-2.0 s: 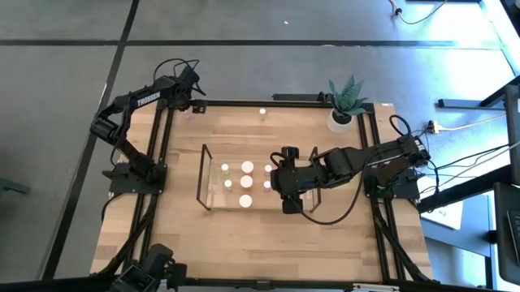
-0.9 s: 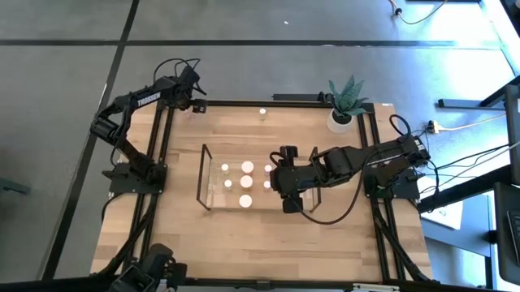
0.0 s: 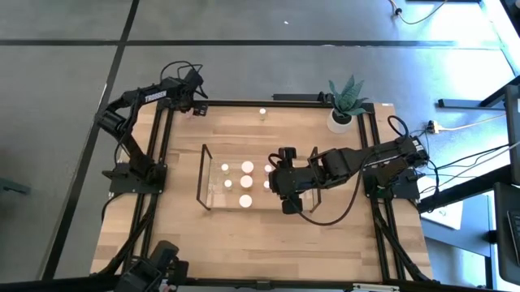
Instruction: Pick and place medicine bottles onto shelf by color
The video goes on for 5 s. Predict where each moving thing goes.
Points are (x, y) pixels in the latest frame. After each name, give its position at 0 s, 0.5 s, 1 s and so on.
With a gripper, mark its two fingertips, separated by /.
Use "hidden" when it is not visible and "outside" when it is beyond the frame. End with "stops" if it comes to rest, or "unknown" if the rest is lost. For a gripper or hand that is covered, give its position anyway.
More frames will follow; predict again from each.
pink medicine bottle with white cap: (186, 114) (186, 114) (186, 114) (186, 113) (186, 114) (195, 123) (210, 153) (227, 195) hidden hidden hidden
robot's left gripper: (181, 109)/(194, 112) (182, 109)/(192, 112) (183, 110)/(189, 111) (184, 111)/(188, 113) (185, 103)/(190, 105) (190, 115)/(193, 119) (210, 142)/(210, 148) (230, 190)/(228, 197) (226, 230)/(225, 237) (233, 237)/(233, 244) (244, 231)/(245, 237)
robot's right gripper: (273, 188)/(272, 174) (272, 188)/(271, 174) (272, 188)/(271, 174) (272, 188)/(271, 174) (273, 188)/(272, 174) (273, 188)/(272, 174) (275, 186)/(274, 173) (286, 178)/(286, 164) (292, 195)/(290, 181) (294, 208)/(290, 194) (277, 220)/(272, 206)

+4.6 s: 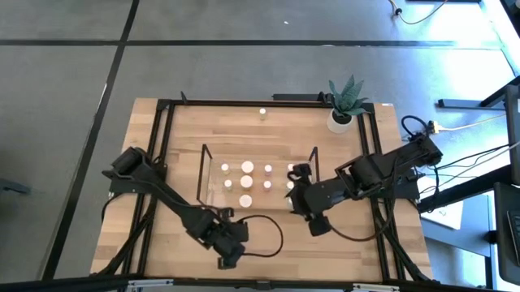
robot's left gripper: (236, 237)/(236, 244) (245, 230)/(246, 236) (245, 230)/(246, 236) (245, 229)/(246, 235) (244, 228)/(245, 236) (244, 225)/(246, 238) (243, 222)/(246, 237) (228, 221)/(231, 239) (215, 228)/(220, 246) (212, 231)/(216, 249) (212, 231)/(216, 250)
robot's right gripper: (291, 212)/(287, 197) (276, 221)/(272, 207) (275, 222)/(271, 207) (275, 221)/(271, 207) (275, 222)/(271, 207) (275, 221)/(271, 207) (275, 222)/(271, 207) (273, 222)/(268, 208) (270, 224)/(266, 209) (255, 241)/(250, 229) (243, 240)/(238, 228)

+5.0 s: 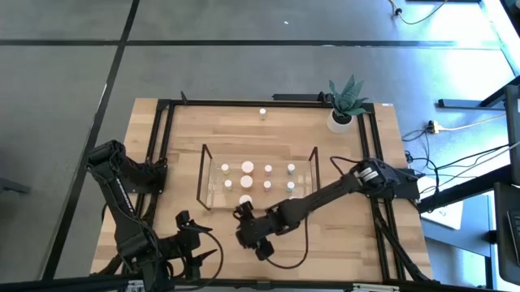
robot's left gripper: (212, 231)/(216, 250) (212, 231)/(216, 250) (212, 231)/(216, 249) (212, 231)/(216, 249) (212, 231)/(216, 249) (212, 231)/(216, 249) (212, 231)/(216, 249) (213, 229)/(217, 248) (217, 224)/(222, 242) (218, 223)/(223, 241) (219, 220)/(225, 238)
robot's right gripper: (243, 240)/(238, 228) (244, 241)/(239, 230) (245, 241)/(240, 230) (244, 237)/(240, 229) (245, 239)/(242, 232) (255, 241)/(252, 234) (270, 228)/(268, 221) (290, 218)/(288, 210) (297, 207)/(296, 199) (287, 214)/(286, 205) (269, 215)/(267, 207)

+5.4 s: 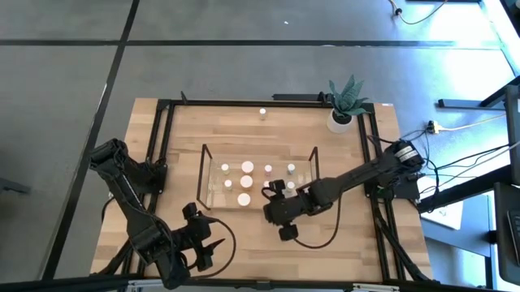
robot's left gripper: (219, 221)/(225, 239) (219, 221)/(224, 238) (219, 221)/(224, 238) (219, 221)/(224, 238) (219, 221)/(224, 238) (219, 221)/(224, 238) (214, 199)/(221, 215) (214, 144)/(221, 159) (233, 113)/(236, 127) (253, 113)/(254, 126) (263, 110)/(264, 123)
robot's right gripper: (268, 216)/(266, 208) (267, 205)/(266, 198) (268, 206)/(267, 199) (268, 207)/(266, 198) (265, 206)/(263, 193) (264, 206)/(262, 193) (273, 201)/(271, 186) (288, 177)/(289, 163) (293, 172)/(294, 156) (295, 171)/(296, 156) (297, 168)/(298, 153)

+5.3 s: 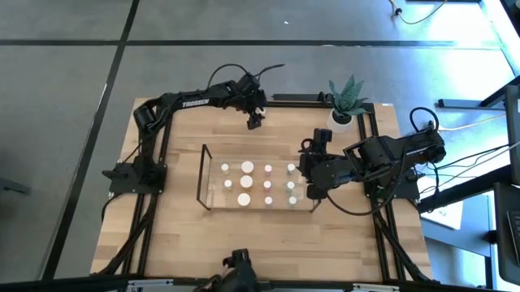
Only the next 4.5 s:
robot's right gripper: (298, 168)/(299, 152) (298, 167)/(300, 152) (298, 167)/(300, 152) (298, 166)/(300, 151) (297, 155)/(300, 140) stops

